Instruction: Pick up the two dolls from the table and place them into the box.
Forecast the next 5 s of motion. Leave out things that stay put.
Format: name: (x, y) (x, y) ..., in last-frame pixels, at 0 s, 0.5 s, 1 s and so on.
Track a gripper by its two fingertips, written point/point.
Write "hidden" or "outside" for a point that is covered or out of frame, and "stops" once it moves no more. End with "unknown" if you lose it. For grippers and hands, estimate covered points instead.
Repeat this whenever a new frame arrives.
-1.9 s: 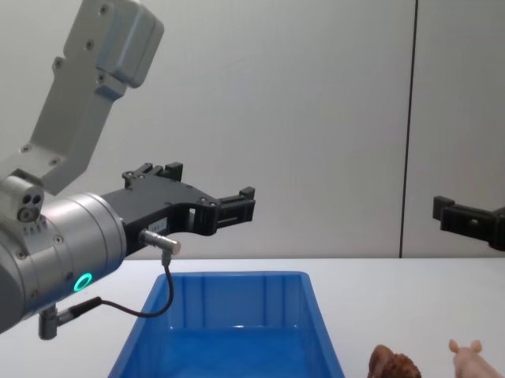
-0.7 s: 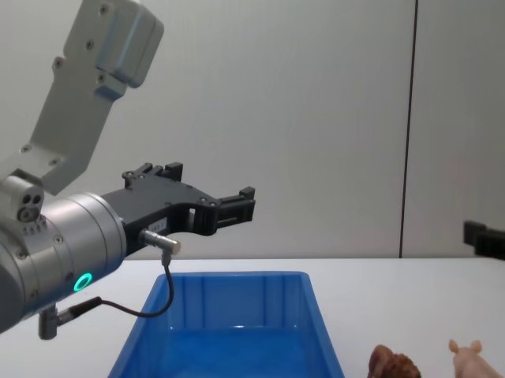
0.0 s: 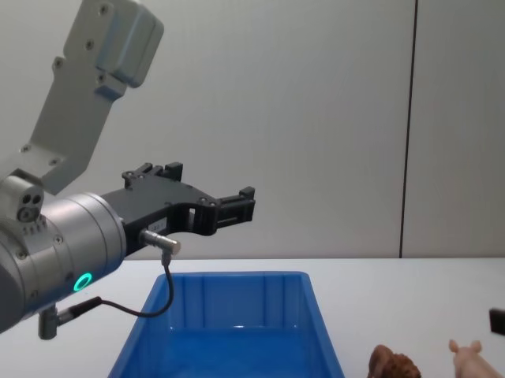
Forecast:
pink toy pig: (480, 373) (480, 373) (480, 373) (469, 373) (459, 306) (419, 246) (339, 249) (260, 318) (197, 372) stops
right gripper: (496, 321)/(503, 298) (480, 363)/(503, 336) outside (463, 376)/(494, 375) (452, 313)/(483, 305) (411, 253)/(443, 243) (342, 244)/(378, 234) (305, 255)/(352, 240) (285, 269)/(342, 249) (339, 295)/(396, 269) (362, 331)/(420, 309)

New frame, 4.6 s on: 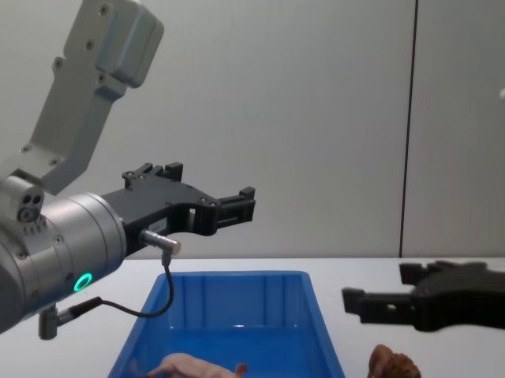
brown toy lion: (394, 372) (394, 372) (394, 372) (394, 345) (394, 318) (345, 239) (250, 293) (207, 350) stops
left gripper: (176, 172)/(249, 198) (176, 172)/(249, 198) (176, 172)/(249, 198) (176, 172)/(249, 198) (176, 172)/(249, 198) (176, 172)/(249, 198) (176, 172)/(249, 198) (176, 172)/(249, 198) (174, 173)/(247, 199) (144, 189)/(219, 215) (75, 230)/(154, 256)
right gripper: (350, 300)/(407, 273) (365, 339)/(423, 317) (380, 376)/(440, 361) (388, 355)/(434, 339) (395, 332)/(429, 316) (343, 250)/(381, 237) (285, 259)/(327, 243) (277, 275)/(335, 251) (338, 289)/(392, 262) (376, 299)/(429, 271) (388, 303)/(441, 274)

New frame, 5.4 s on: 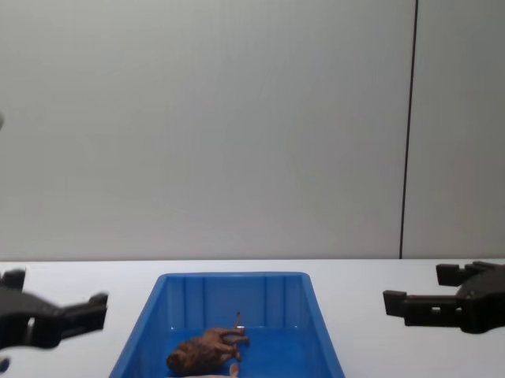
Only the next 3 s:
blue ball: hidden hidden hidden hidden hidden (132, 301) (187, 336)
left gripper: (17, 279)/(100, 305) (2, 341)/(81, 365) outside outside outside (116, 260)/(160, 276) (168, 233)/(219, 256)

